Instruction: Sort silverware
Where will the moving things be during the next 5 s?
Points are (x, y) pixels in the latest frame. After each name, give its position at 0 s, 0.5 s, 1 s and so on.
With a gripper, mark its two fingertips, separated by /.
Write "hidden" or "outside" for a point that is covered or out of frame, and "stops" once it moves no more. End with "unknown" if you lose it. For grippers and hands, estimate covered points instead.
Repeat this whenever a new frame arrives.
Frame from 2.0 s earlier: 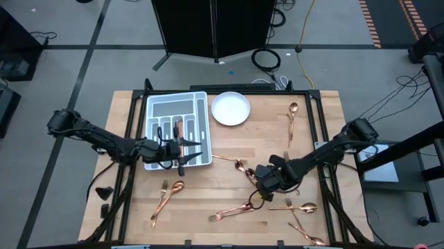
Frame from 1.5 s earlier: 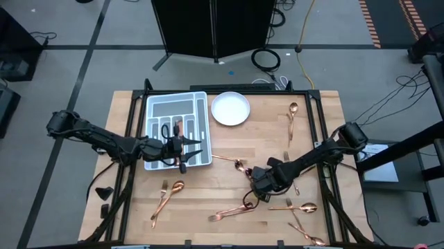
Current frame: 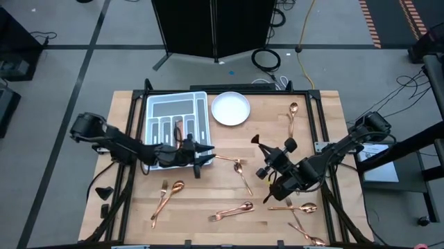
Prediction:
copper spoon: (264, 149) (257, 157) (246, 131) (234, 134) (226, 135) (224, 137) (216, 134) (198, 124) (167, 131) (166, 141) (166, 142)
robot's left gripper: (214, 148)/(216, 155) (221, 154)/(222, 161) (221, 156)/(221, 163) (220, 142)/(223, 149) (222, 139)/(226, 145) (223, 140)/(225, 143) (224, 140)/(224, 141) (196, 136)/(196, 136) (169, 146)/(169, 146) (166, 154)/(166, 154) (164, 152)/(168, 152)
robot's right gripper: (261, 145)/(261, 145) (256, 155)/(256, 155) (245, 131)/(245, 131) (233, 132)/(233, 132) (223, 136)/(223, 136) (223, 136)/(223, 136) (223, 138)/(224, 135) (226, 151)/(229, 144) (226, 155)/(229, 148) stops

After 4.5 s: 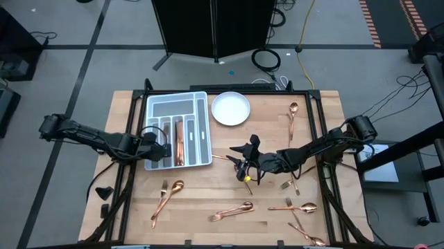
robot's left gripper: (166, 154)/(166, 154) (164, 152)/(168, 152) (177, 144)/(181, 146) (196, 142)/(197, 148) (206, 147)/(206, 154) (209, 142)/(210, 148) (198, 131)/(202, 136) (189, 130)/(193, 135) (188, 130)/(192, 135) (189, 130)/(192, 135) (204, 148)/(205, 154)
robot's right gripper: (226, 155)/(230, 148) (226, 155)/(229, 148) (227, 161)/(230, 154) (236, 167)/(239, 161) (241, 174)/(243, 170) (235, 175)/(237, 171) (222, 154)/(222, 154) (211, 154)/(211, 154) (207, 156)/(207, 156) (223, 157)/(223, 157) (244, 180)/(245, 177)

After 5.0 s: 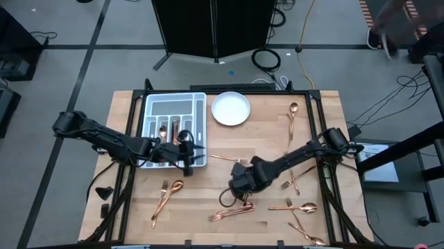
copper spoon: (243, 176) (240, 171) (237, 166) (233, 159) (227, 149) (223, 141) (223, 141) (222, 139) (206, 137) (180, 136) (163, 137)
robot's left gripper: (204, 148)/(205, 154) (208, 148)/(209, 154) (209, 147)/(209, 154) (210, 141)/(211, 147) (221, 139)/(223, 144) (220, 136)/(222, 142) (220, 135)/(222, 141) (220, 135)/(221, 137) (213, 126)/(213, 126) (174, 125)/(174, 125) (165, 139)/(165, 139)
robot's right gripper: (244, 180)/(245, 177) (242, 180)/(246, 174) (243, 174)/(243, 174) (237, 151)/(237, 151) (222, 139)/(222, 139) (223, 140)/(223, 140) (224, 142)/(224, 142) (220, 141)/(221, 141) (224, 142)/(226, 139) (233, 146)/(234, 144) (232, 155)/(234, 152)

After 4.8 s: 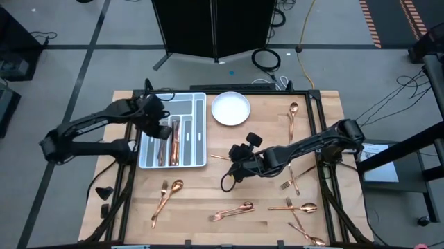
copper spoon: (168, 198) (168, 198) (168, 198) (168, 198) (168, 198) (168, 198) (168, 198) (167, 197) (176, 197) (176, 173) (168, 140)
robot's left gripper: (165, 137)/(165, 137) (164, 136)/(164, 136) (160, 137)/(162, 137) (153, 135)/(157, 136) (169, 147)/(172, 149) (175, 187)/(176, 192) (169, 195)/(171, 200) (169, 193)/(171, 198) (175, 197)/(175, 197) (182, 173)/(182, 173) (162, 142)/(162, 142)
robot's right gripper: (232, 151)/(234, 148) (234, 160)/(235, 157) (235, 161)/(236, 159) (235, 161)/(236, 159) (233, 160)/(235, 157) (233, 161)/(235, 158) (234, 161)/(235, 158) (234, 160)/(235, 158) (235, 160)/(236, 157) (235, 165)/(236, 162) (235, 165)/(236, 162)

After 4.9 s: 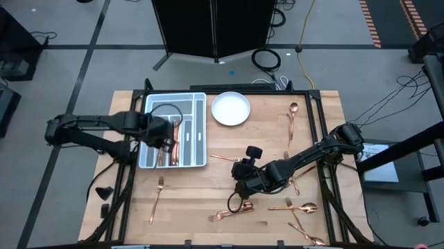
robot's left gripper: (162, 144)/(162, 144) (161, 138)/(162, 138) (160, 138)/(160, 138) (158, 138)/(161, 139) (175, 126)/(177, 129) (184, 126)/(186, 129) (190, 128)/(191, 131) (195, 138)/(195, 142) stops
robot's right gripper: (235, 165)/(236, 162) (235, 167)/(236, 164) (238, 167)/(238, 164) (238, 167)/(238, 164) (240, 166)/(240, 163) (268, 136)/(270, 134) (254, 159)/(255, 157) (238, 200)/(237, 197) (233, 205)/(230, 197) (233, 206)/(231, 198) (235, 208)/(234, 199)

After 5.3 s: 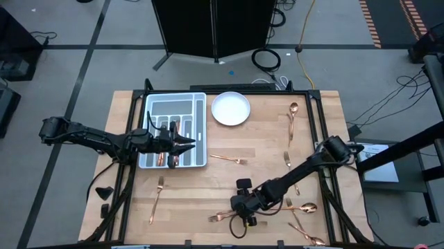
copper spoon: (237, 208) (238, 206) (241, 202) (227, 192) (213, 181) (207, 175) (206, 172) (205, 169) (203, 155) (201, 141) (177, 135)
robot's left gripper: (195, 142)/(195, 146) (195, 142)/(195, 146) (195, 146)/(195, 150) (199, 150)/(199, 152) (208, 167)/(207, 168) (204, 173)/(202, 174) (204, 174)/(202, 175) (205, 174)/(204, 175) (206, 173)/(206, 173) (210, 149)/(210, 149) (181, 137)/(181, 137)
robot's right gripper: (237, 209)/(236, 201) (239, 207)/(238, 200) (241, 201)/(241, 201) (225, 173)/(225, 173) (210, 172)/(210, 172) (206, 176)/(206, 176) (206, 170)/(206, 170) (205, 169)/(205, 169) (206, 169)/(206, 169) (213, 161)/(212, 158) (245, 159)/(244, 152)

